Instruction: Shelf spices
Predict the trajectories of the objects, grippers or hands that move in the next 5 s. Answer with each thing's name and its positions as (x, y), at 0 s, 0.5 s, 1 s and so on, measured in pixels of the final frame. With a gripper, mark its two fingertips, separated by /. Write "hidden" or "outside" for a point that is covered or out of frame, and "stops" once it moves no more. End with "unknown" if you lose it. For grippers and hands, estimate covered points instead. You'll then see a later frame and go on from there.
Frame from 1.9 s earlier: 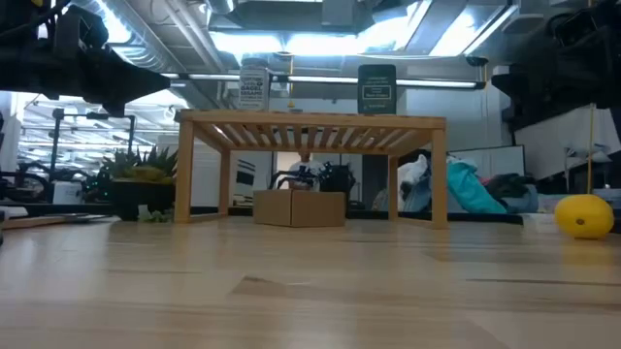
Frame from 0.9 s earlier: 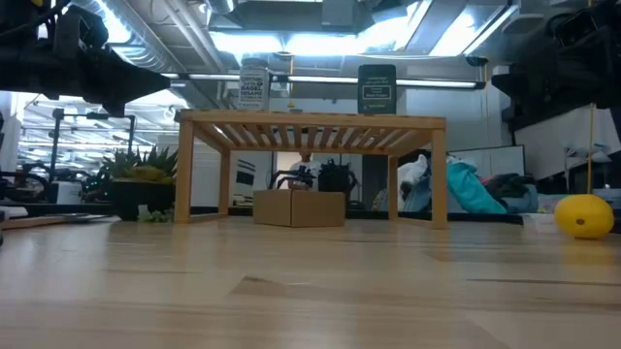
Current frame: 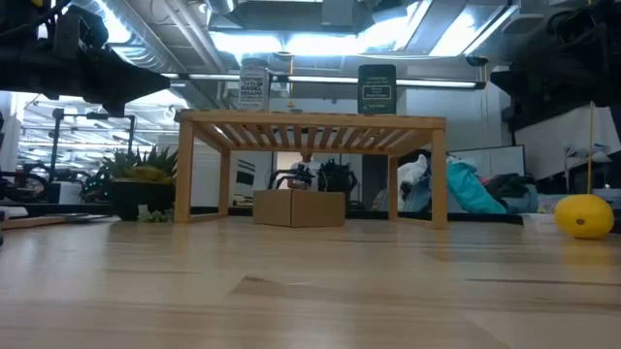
green black pepper tin: (376, 91) (376, 91) (376, 91) (376, 91) (376, 91) (376, 91) (375, 91) (375, 90) (374, 87) (372, 82) (359, 37)
robot's right gripper: (513, 65)/(489, 82) (501, 62)/(483, 78) (487, 41)/(480, 57) (469, 41)/(468, 61) (422, 54)/(437, 57) (395, 96)/(403, 101) (402, 70)/(396, 91) (385, 90)/(380, 107) (363, 112)/(364, 121) (362, 108)/(362, 114) (351, 46)/(347, 56)

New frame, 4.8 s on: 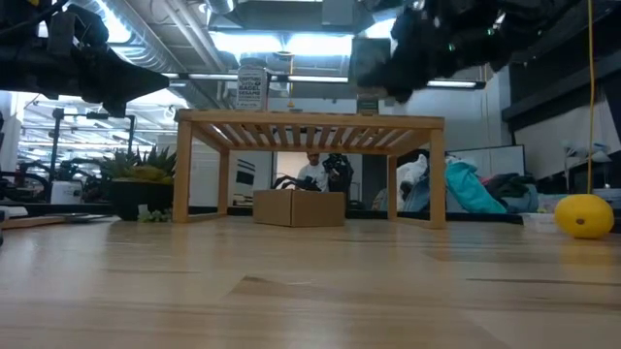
green black pepper tin: (370, 67) (338, 7) (269, 52) (205, 119) (198, 178) (201, 191) (196, 191) stops
robot's right gripper: (356, 79)/(354, 86) outside/(326, 13) (236, 74)/(239, 86) (181, 154)/(190, 158) (181, 216)/(191, 214) (174, 209)/(200, 205) (153, 197)/(183, 192) (170, 163)/(194, 161) (250, 76)/(262, 80) (378, 33)/(391, 23) (435, 31)/(448, 19)

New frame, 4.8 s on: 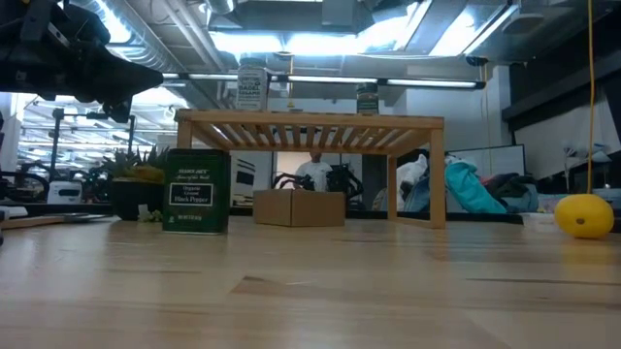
green-lidded spice jar: (368, 107) (368, 107) (368, 107) (368, 107) (368, 107) (367, 106) (364, 106) (362, 105) (365, 79) (370, 36) (332, 84)
robot's right gripper: (418, 5)/outside (458, 100)/(472, 90) (408, 73)/(418, 74) (408, 82)/(426, 93) (388, 82)/(404, 94) (358, 104)/(373, 114) (342, 113)/(357, 120) (346, 122)/(356, 126) (338, 88)/(348, 95) (342, 34)/(356, 51) (318, 139)/(340, 154)

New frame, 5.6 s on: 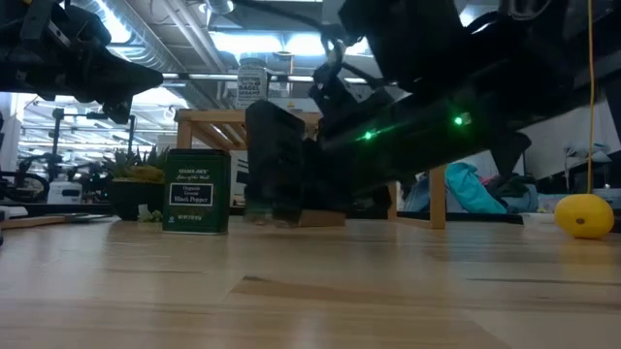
green-lidded spice jar: (272, 170) (259, 176) (250, 177) (238, 177) (240, 178) (267, 178) (294, 178) (287, 181) (279, 182) (273, 182) (272, 182)
robot's right gripper: (251, 191)/(279, 200) (219, 200)/(267, 217) (211, 204)/(259, 223) (209, 212)/(254, 229) (221, 214)/(258, 226) (236, 218)/(263, 225) (269, 207)/(296, 216) (260, 215)/(289, 221) (245, 222)/(290, 226) (246, 223)/(289, 220) (264, 212)/(302, 206)

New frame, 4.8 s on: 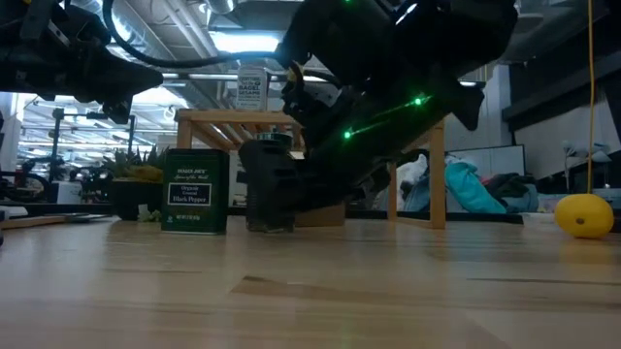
white bagel seasoning jar: (252, 86) (252, 86) (252, 86) (252, 86) (252, 86) (252, 86) (259, 86) (268, 86) (277, 86) stops
robot's left gripper: (162, 81)/(161, 80) (156, 88)/(156, 88) (159, 86)/(153, 81) (169, 80)/(157, 70) (188, 77)/(186, 71) (199, 87)/(201, 81) (228, 97)/(231, 92) (255, 110)/(257, 107) (268, 116)/(270, 113) (268, 117)/(270, 114) (264, 109)/(266, 105)
robot's right gripper: (260, 212)/(300, 207) (282, 217)/(316, 208) (319, 225)/(343, 210) (322, 230)/(345, 215) stops

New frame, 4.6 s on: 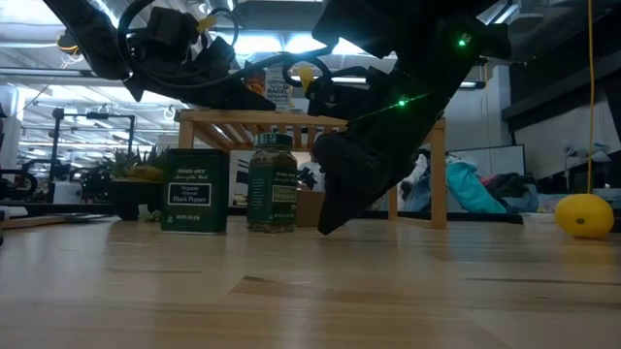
white bagel seasoning jar: (278, 86) (274, 84) (258, 74) (230, 61) (205, 72) (185, 102) (171, 146) (181, 138) (191, 130) (202, 121) (219, 142)
robot's left gripper: (267, 117)/(270, 115) (262, 103)/(264, 99) (249, 92)/(251, 87) (220, 78)/(219, 70) (195, 77)/(190, 67) (176, 125)/(170, 116) (161, 169)/(154, 162) (165, 155)/(157, 147) (178, 142)/(171, 135) (193, 145)/(189, 142) (204, 164)/(203, 163)
robot's right gripper: (323, 230)/(346, 215) (324, 230)/(346, 215) (331, 232)/(353, 215) (343, 234)/(365, 216) (360, 235)/(380, 212) (400, 226)/(420, 200) (397, 213)/(418, 190) (393, 211)/(415, 188) (392, 211)/(414, 188) (389, 207)/(412, 185) (389, 207)/(411, 185)

